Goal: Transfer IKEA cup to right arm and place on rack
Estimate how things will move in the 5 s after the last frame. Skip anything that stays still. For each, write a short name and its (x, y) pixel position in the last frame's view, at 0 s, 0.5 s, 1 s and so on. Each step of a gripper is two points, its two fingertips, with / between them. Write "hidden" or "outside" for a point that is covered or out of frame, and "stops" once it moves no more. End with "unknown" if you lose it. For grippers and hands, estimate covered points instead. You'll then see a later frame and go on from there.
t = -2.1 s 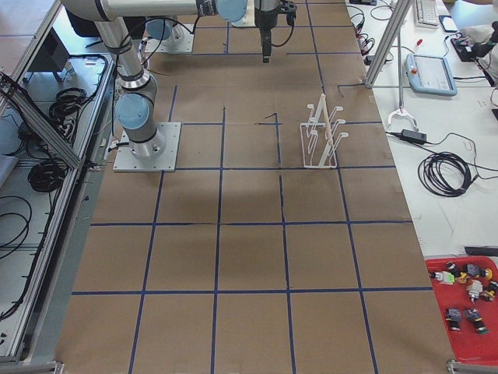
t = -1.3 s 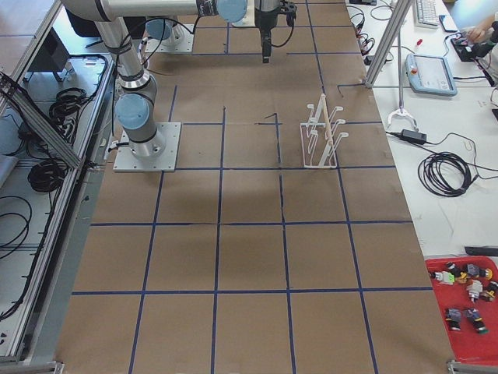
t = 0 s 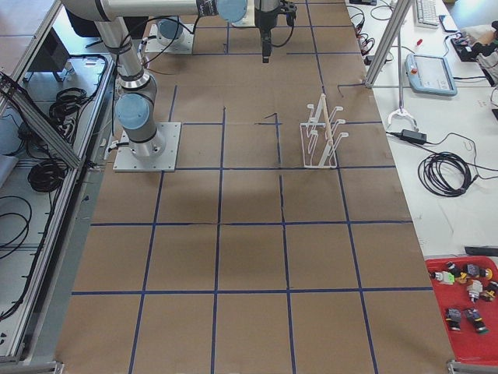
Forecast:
robot's left gripper: outside outside outside/(261, 7) (261, 10)/(262, 18) (262, 11)/(263, 19) (263, 14)/(263, 19) (265, 9)/(265, 10) outside outside outside outside
robot's right gripper: (265, 47)/(265, 62) (265, 47)/(266, 63) (270, 50)/(271, 66) (283, 43)/(285, 61) (287, 27)/(285, 50) (281, 20)/(279, 44) (279, 16)/(273, 39) (279, 18)/(272, 40) (279, 18)/(272, 40) (279, 20)/(272, 42) (281, 25)/(270, 43)

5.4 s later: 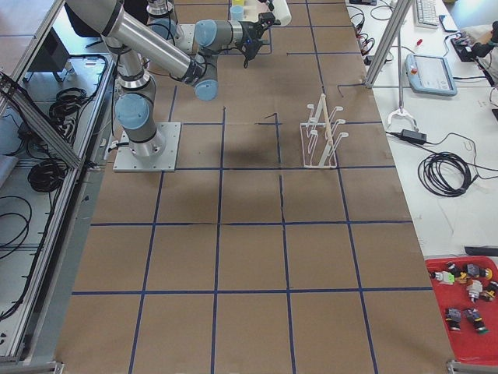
white cup: (282, 12) (281, 18) (281, 24) (280, 26) (279, 28) (279, 28) (279, 28) (280, 28) (282, 27) (284, 27) (294, 31)
robot's left gripper: (276, 10)/(275, 10) (271, 21)/(271, 21) (274, 23)/(274, 23) (272, 24)/(272, 24) (272, 24)/(271, 24) (272, 24)/(271, 24) (272, 24)/(271, 24) (272, 23)/(271, 23) (276, 23)/(273, 23) (281, 20)/(271, 19) (284, 12)/(272, 11)
robot's right gripper: (281, 25)/(270, 42) (277, 24)/(265, 41) (279, 22)/(267, 38) (285, 21)/(273, 37) (287, 20)/(276, 37) (287, 21)/(277, 39) (287, 20)/(277, 37) (288, 21)/(279, 36) (287, 21)/(280, 35) (288, 20)/(281, 34) (301, 24)/(294, 38)

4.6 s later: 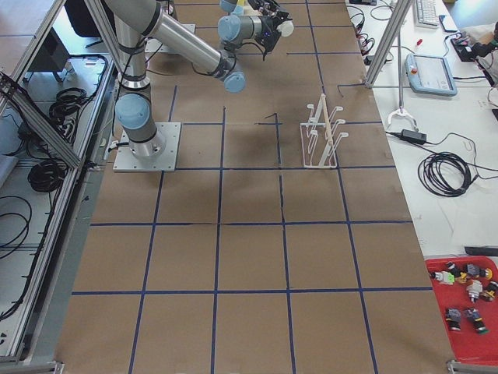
white cup: (284, 26) (298, 33) (312, 40) (326, 52) (338, 77) (347, 98) (344, 102) (337, 115) stops
robot's left gripper: (282, 18)/(269, 17) (285, 9)/(273, 8) (296, 1)/(291, 1) outside/(305, 3) outside outside outside outside outside (237, 6)/(236, 14) (238, 12)/(237, 21)
robot's right gripper: (290, 20)/(282, 33) (307, 26)/(300, 41) (327, 37)/(325, 55) (343, 54)/(345, 70) (351, 77)/(355, 89) (350, 90)/(354, 103) (346, 95)/(350, 108) (343, 93)/(349, 110) (345, 89)/(350, 106) (346, 71)/(352, 88) (340, 49)/(346, 67)

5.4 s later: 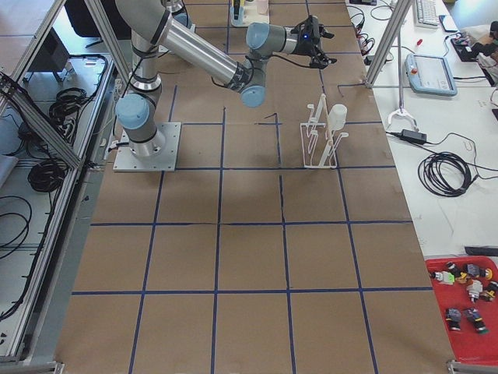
light blue cup: (237, 16) (239, 10) hidden hidden hidden hidden hidden hidden (283, 9) (284, 15) (282, 18)
robot's left gripper: (238, 12)/(237, 20) (238, 15)/(238, 17) outside outside outside outside outside (281, 2)/(281, 2) (277, 11)/(276, 11) (276, 16)/(276, 16) (273, 17)/(272, 17)
robot's right gripper: (334, 39)/(337, 61) (323, 30)/(320, 55) (305, 25)/(300, 50) (298, 22)/(290, 44) (293, 21)/(285, 42) (294, 25)/(284, 44) (294, 30)/(283, 47) (293, 30)/(280, 47) (291, 26)/(277, 41) (286, 22)/(272, 36) (284, 17)/(270, 31)

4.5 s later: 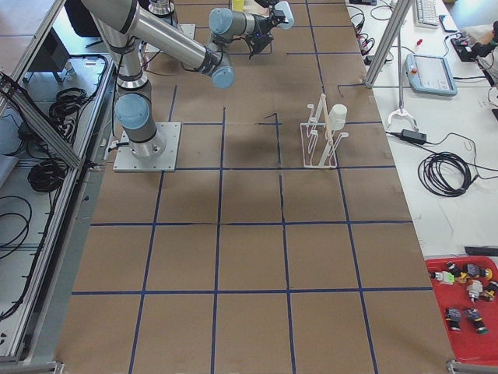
light blue cup: (284, 15) (282, 18) (280, 21) (279, 21) (279, 21) (280, 21) (280, 21) (280, 21) (282, 22) (287, 25) (291, 28)
robot's left gripper: (276, 15)/(276, 16) (273, 17)/(272, 17) (272, 17)/(272, 17) (272, 17)/(272, 17) (272, 17)/(272, 17) (272, 17)/(272, 17) (272, 17)/(272, 17) (272, 17)/(272, 17) (275, 15)/(269, 15) (280, 11)/(266, 9) outside
robot's right gripper: (286, 22)/(273, 36) (284, 17)/(270, 32) (286, 15)/(272, 30) (283, 15)/(271, 30) (285, 14)/(272, 29) (289, 13)/(276, 28) (289, 14)/(277, 29) (288, 15)/(278, 27) (288, 16)/(278, 27) (288, 16)/(278, 27) (296, 19)/(286, 31)

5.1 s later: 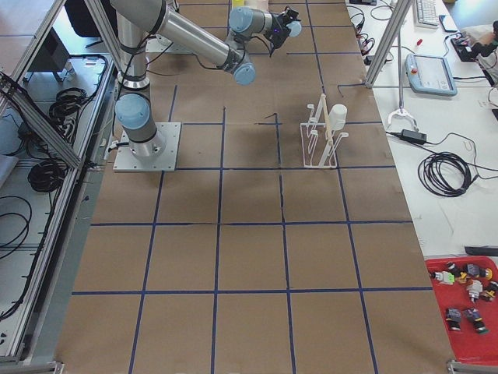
light blue cup: (292, 28) (307, 39) (322, 50) (335, 68) (347, 91) (359, 113) (359, 124) (353, 130) (347, 135) (342, 141) (342, 140)
robot's right gripper: (298, 21)/(289, 33) (315, 34)/(309, 50) (334, 49)/(331, 67) (355, 71)/(355, 88) (363, 96)/(366, 112) (363, 111)/(367, 126) (359, 119)/(362, 134) (352, 124)/(355, 138) (350, 121)/(354, 141) (356, 113)/(360, 132) (358, 98)/(362, 119)

